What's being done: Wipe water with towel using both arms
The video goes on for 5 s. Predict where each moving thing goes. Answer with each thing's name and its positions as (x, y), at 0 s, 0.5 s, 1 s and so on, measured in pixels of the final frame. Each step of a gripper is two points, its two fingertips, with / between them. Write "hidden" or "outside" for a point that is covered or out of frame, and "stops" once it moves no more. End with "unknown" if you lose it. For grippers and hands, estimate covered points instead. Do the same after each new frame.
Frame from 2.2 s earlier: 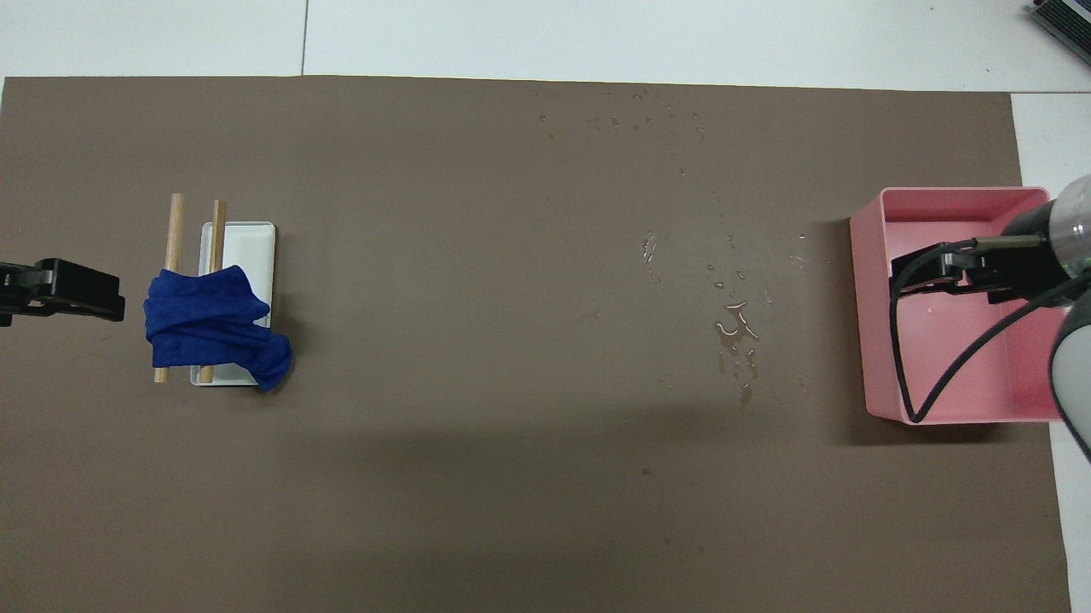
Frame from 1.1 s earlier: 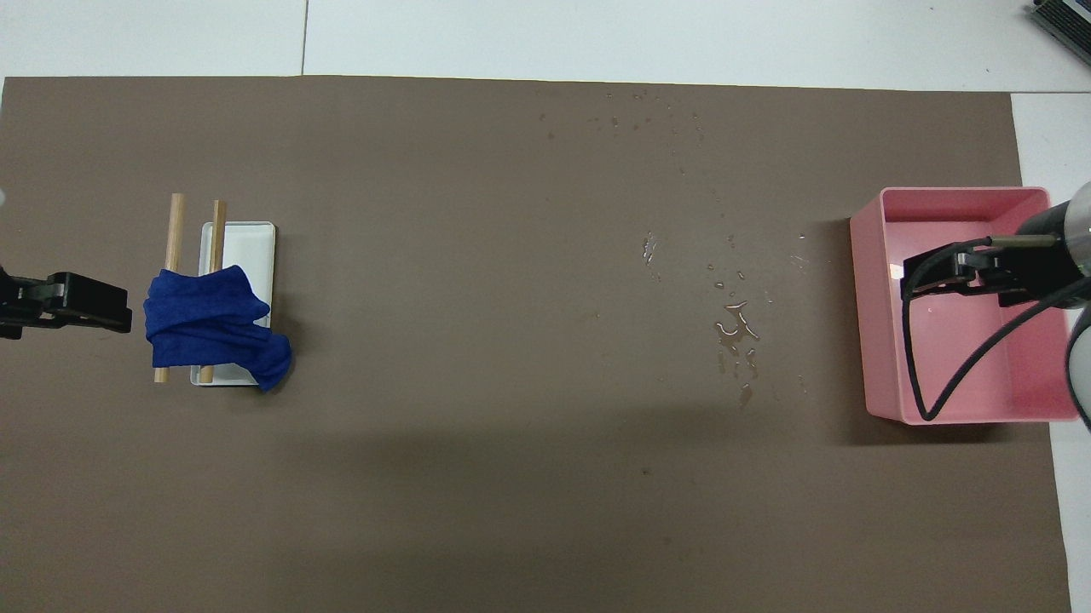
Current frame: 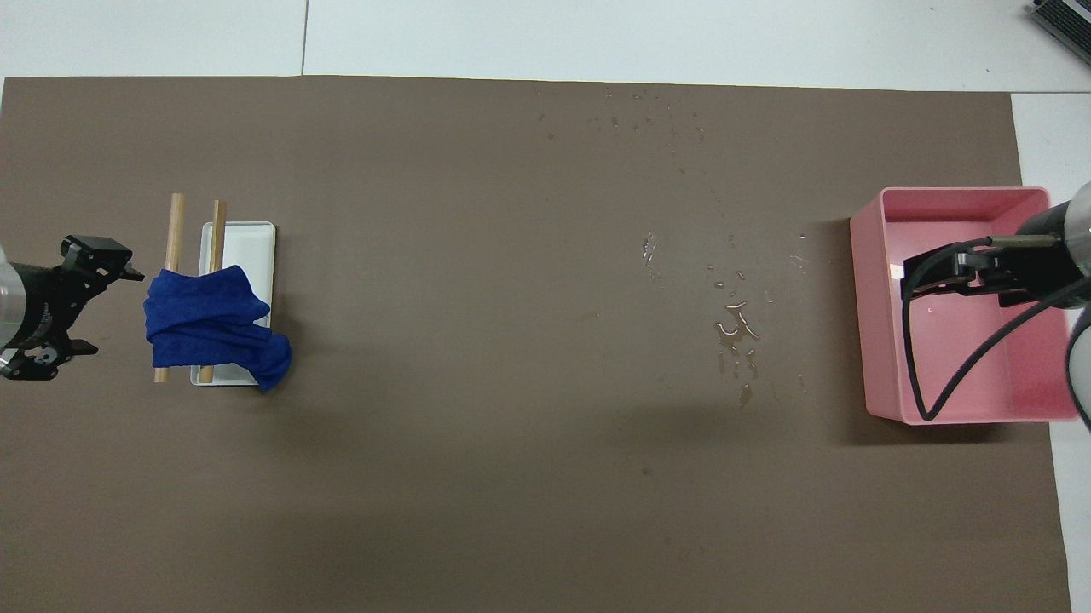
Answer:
blue towel: (215, 324) (215, 324) (215, 324) (215, 324) (217, 324) (220, 320) (222, 310) (232, 295) (286, 279) (441, 263) (539, 263)
robot's left gripper: (132, 276)/(88, 343) (164, 263)/(158, 335) (167, 255)/(166, 324) (180, 269)/(178, 337) (187, 276)/(185, 337) (189, 286)/(189, 303) (188, 285)/(187, 299) (211, 270)/(208, 285) (292, 253)/(291, 269) (431, 246)/(433, 262) (510, 237)/(515, 254)
robot's right gripper: (999, 297)/(907, 291) (999, 298)/(907, 292) (996, 302)/(905, 296) (996, 303)/(905, 297) (996, 303)/(905, 297) (997, 304)/(906, 297) (997, 304)/(906, 297) (963, 310)/(875, 291) (869, 316)/(796, 264) (708, 299)/(674, 211) (627, 305)/(606, 215)

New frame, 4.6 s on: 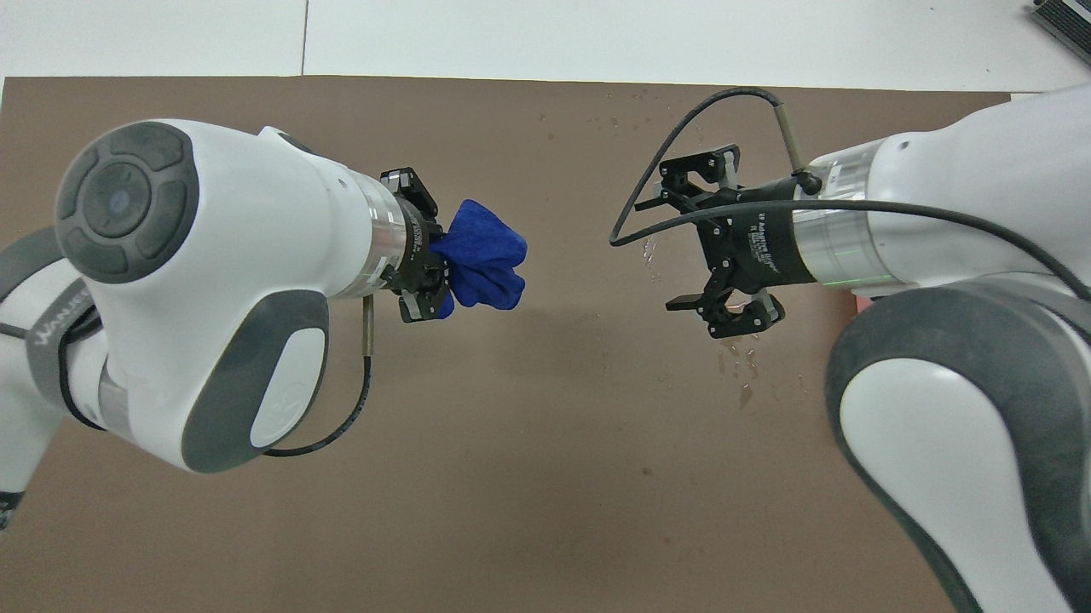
blue towel: (477, 261) (555, 264) (597, 264) (600, 261) (600, 259) (593, 258) (596, 262) (643, 260) (729, 240) (758, 234) (745, 250)
robot's left gripper: (448, 242)/(450, 259) (526, 241)/(531, 259) (584, 243)/(590, 261) (584, 242)/(590, 260) (573, 244)/(578, 262) (565, 243)/(571, 264) (456, 206)/(467, 287) (274, 206)/(255, 294) (168, 239)/(107, 309) (160, 254)/(75, 297) (139, 285)/(44, 309)
robot's right gripper: (681, 300)/(651, 211) (623, 298)/(604, 207) (590, 307)/(569, 218) (578, 271)/(572, 242) (579, 257)/(577, 247) (581, 258)/(578, 247) (597, 249)/(595, 239) (627, 260)/(623, 251) (756, 224)/(751, 218) (768, 212)/(763, 207) (759, 282)/(753, 278)

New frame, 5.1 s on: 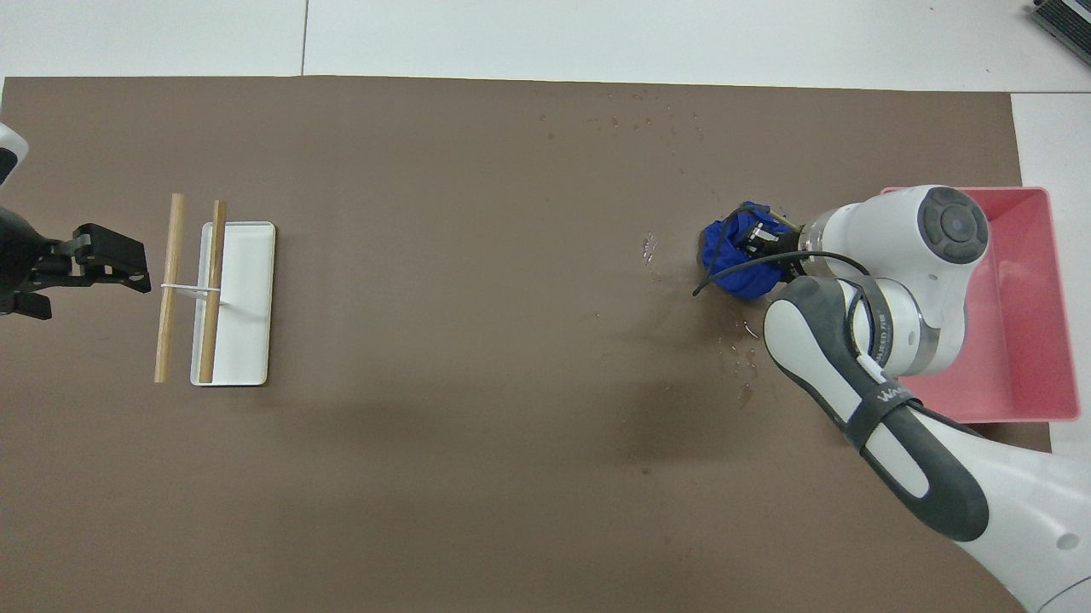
blue towel: (745, 250) (750, 325) (748, 383) (853, 381) (936, 357) (990, 344) (953, 370) (941, 359) stops
robot's left gripper: (134, 285)/(39, 309) (139, 287)/(44, 308) (144, 296)/(48, 317) (150, 282)/(55, 301) (152, 280)/(57, 298) (157, 280)/(62, 298) (165, 282)/(70, 299) (166, 283)/(71, 299) (166, 283)/(72, 299) (167, 283)/(72, 299) (193, 279)/(98, 292)
robot's right gripper: (760, 294)/(754, 291) (763, 350)/(757, 347) (762, 418)/(756, 416) (822, 397)/(814, 394) (998, 344)/(989, 340) (1010, 348)/(1002, 345) (1009, 363)/(962, 349) (1041, 320)/(961, 306) (1027, 290)/(937, 278) (1048, 275)/(950, 264) (1061, 274)/(962, 262)

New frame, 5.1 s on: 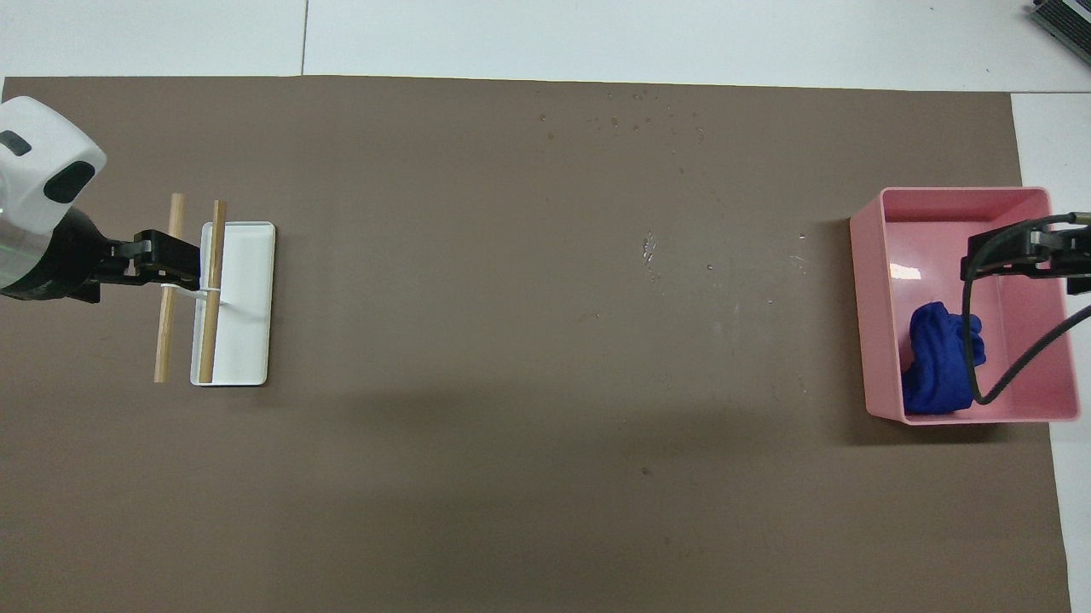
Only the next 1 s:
robot's right gripper: (1067, 281)/(967, 268) (1056, 301)/(957, 290) (1046, 301)/(948, 291)

